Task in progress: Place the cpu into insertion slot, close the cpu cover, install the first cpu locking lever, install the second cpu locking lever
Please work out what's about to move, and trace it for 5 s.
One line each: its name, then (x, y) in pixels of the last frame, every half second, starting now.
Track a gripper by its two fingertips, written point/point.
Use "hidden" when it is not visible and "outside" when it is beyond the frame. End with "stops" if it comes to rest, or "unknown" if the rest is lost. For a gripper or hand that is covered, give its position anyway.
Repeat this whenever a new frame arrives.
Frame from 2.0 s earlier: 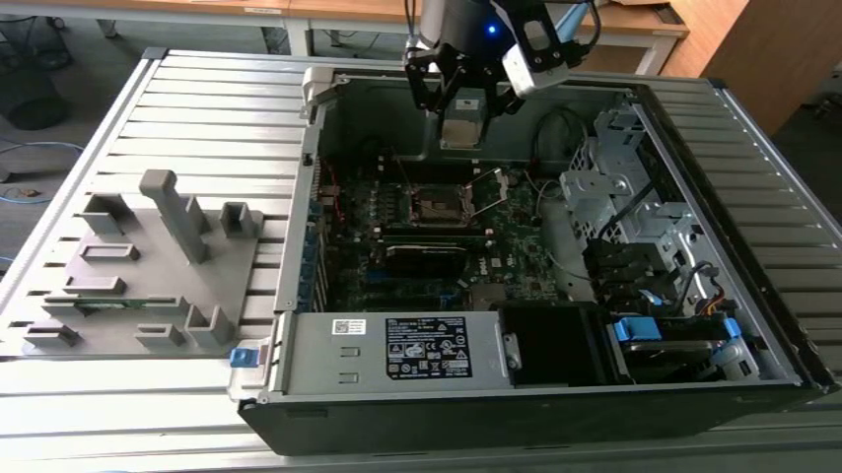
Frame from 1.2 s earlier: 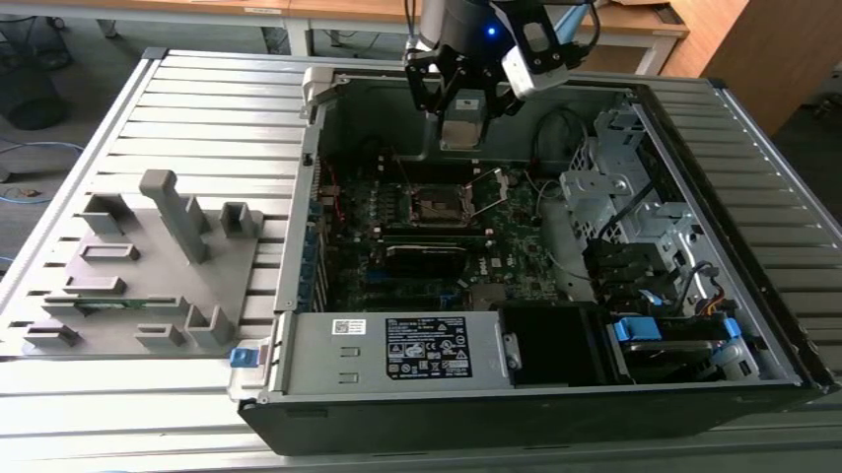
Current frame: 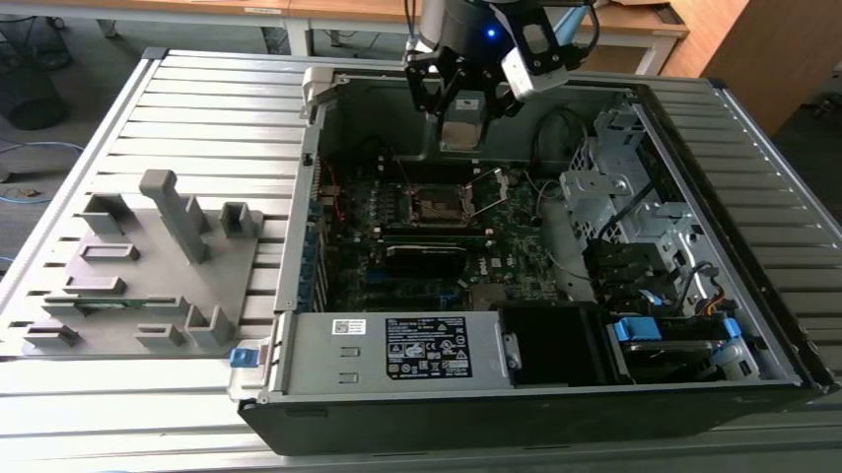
square silver CPU: (459, 137) (459, 137) (459, 137) (458, 138) (457, 140) (457, 142) (456, 145) (455, 147) (455, 150) (454, 154) (453, 158)
gripper: (478, 140)/(443, 140) (478, 140)/(443, 140) (478, 141)/(443, 141) (478, 142)/(443, 142) (477, 144)/(442, 144) (476, 146)/(441, 146) (475, 150)/(440, 150) (474, 150)/(440, 150) (474, 152)/(440, 152) (474, 155)/(439, 155) (473, 159)/(439, 160)

